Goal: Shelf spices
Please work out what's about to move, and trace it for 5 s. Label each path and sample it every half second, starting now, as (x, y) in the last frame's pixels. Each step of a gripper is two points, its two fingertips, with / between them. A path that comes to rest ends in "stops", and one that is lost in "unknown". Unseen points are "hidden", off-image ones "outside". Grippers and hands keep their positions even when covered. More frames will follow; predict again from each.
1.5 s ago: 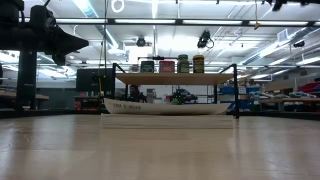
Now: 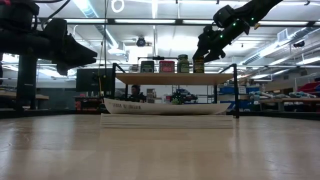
dark jar with yellow lid: (198, 66) (199, 63) (203, 47) (210, 32) (222, 71) (226, 88) (226, 92) (226, 96) stops
robot's left gripper: (96, 61)/(97, 55) (96, 63)/(97, 58) (96, 65)/(96, 60) (96, 62)/(97, 57) (96, 63)/(97, 57) (97, 57)/(98, 50) (102, 15)/(104, 5) (125, 41)/(133, 45) (127, 57)/(132, 57) (133, 67)/(138, 67) (137, 76)/(141, 76)
robot's right gripper: (192, 59)/(201, 63) (192, 64)/(197, 65) (200, 40)/(204, 42) (200, 19)/(201, 26) (211, 69)/(215, 74) (222, 90)/(226, 93) (212, 76)/(217, 84) (196, 21)/(198, 33) outside/(205, 8) outside/(206, 11) (205, 3)/(206, 14)

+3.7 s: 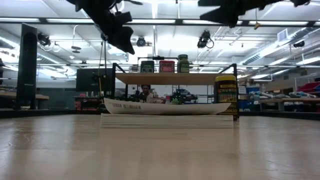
small glass jar with white lid: (134, 71) (134, 71) (134, 71) (134, 68) (131, 50) (125, 50) (113, 77) (104, 93) (96, 102) (97, 105) (100, 106)
robot's left gripper: (128, 51)/(135, 54) (130, 60)/(135, 59) (135, 71)/(139, 72) (138, 76)/(141, 76) (133, 67)/(136, 67) (136, 36)/(137, 33) (124, 77)/(126, 74) (103, 105)/(105, 105) (101, 109)/(102, 109) (107, 104)/(110, 103) (127, 81)/(131, 76)
robot's right gripper: (200, 4)/(201, 17) outside/(205, 10) (205, 0)/(206, 12) (205, 3)/(206, 14) stops

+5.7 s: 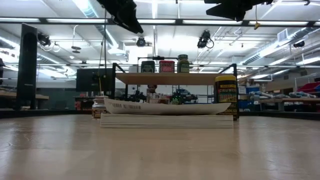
dark green spice tin: (147, 69) (147, 69) (147, 69) (147, 69) (150, 53) (153, 34) (157, 70) (142, 89) (132, 100) stops
robot's left gripper: (137, 34)/(143, 34) (143, 55)/(147, 57) (148, 66)/(151, 68) (148, 68)/(150, 69) (146, 48)/(146, 47) (156, 31)/(156, 28) (157, 77)/(157, 76) (140, 89)/(140, 89) (134, 96)/(134, 97) (135, 96)/(135, 96) (149, 57)/(150, 54)
robot's right gripper: (205, 2)/(206, 13) outside/(206, 10) outside/(206, 11) (205, 0)/(206, 11) outside/(206, 11) outside/(206, 11) outside/(206, 9) stops

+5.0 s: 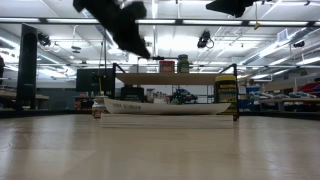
red smoked paprika tin: (167, 69) (167, 69) (167, 69) (167, 69) (167, 69) (170, 69) (162, 41) (168, 30) (174, 48) (176, 77) (177, 92)
robot's left gripper: (149, 57)/(150, 54) (150, 35)/(155, 34) (148, 49)/(156, 45) (157, 60)/(165, 59) (163, 69)/(170, 68) (165, 69)/(169, 68) (158, 39)/(161, 36) (163, 28)/(165, 25) (167, 54)/(170, 51) (169, 78)/(172, 77) (171, 90)/(175, 91)
robot's right gripper: outside/(206, 7) outside/(206, 7) outside/(206, 3) outside/(206, 0) outside/(206, 1) outside/(206, 1) outside/(206, 1) outside outside stops

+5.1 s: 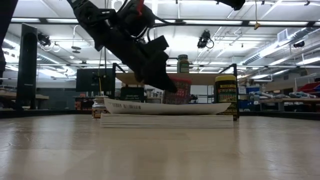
red smoked paprika tin: (177, 94) (173, 100) (172, 102) stops
robot's left gripper: (171, 90)/(175, 91) (166, 95)/(171, 96) (168, 93)/(174, 93) (177, 78)/(185, 75) (167, 20)/(173, 11) (135, 3)/outside (122, 8)/(129, 2) (122, 10)/(128, 4) (123, 6)/outside stops
robot's right gripper: outside outside outside outside outside/(210, 6) (193, 29)/(202, 34) (180, 45)/(190, 50) (179, 51)/(191, 54) (178, 51)/(189, 55) (179, 54)/(188, 58) (175, 59)/(183, 63)

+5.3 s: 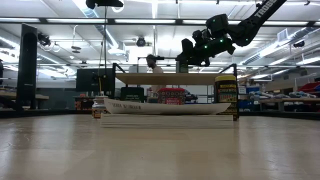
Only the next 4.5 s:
green spice bottle: (182, 66) (177, 64) (178, 40) (209, 30) (227, 42) (237, 67) (247, 92) (249, 98) stops
robot's left gripper: (124, 5)/outside (123, 7)/outside (123, 8)/(130, 1) (122, 10)/(129, 3) (124, 15)/(130, 9) (128, 22)/(135, 16) (130, 21)/(137, 15) (130, 20)/(137, 14) (130, 20)/(138, 13) (131, 19)/(138, 12)
robot's right gripper: (176, 60)/(182, 63) (172, 57)/(177, 60) (175, 29)/(180, 33) (202, 14)/(209, 19) (224, 32)/(234, 36) (236, 63)/(248, 64) (239, 84)/(251, 85) (236, 85)/(253, 85) (232, 68)/(248, 70) (232, 27)/(246, 31)

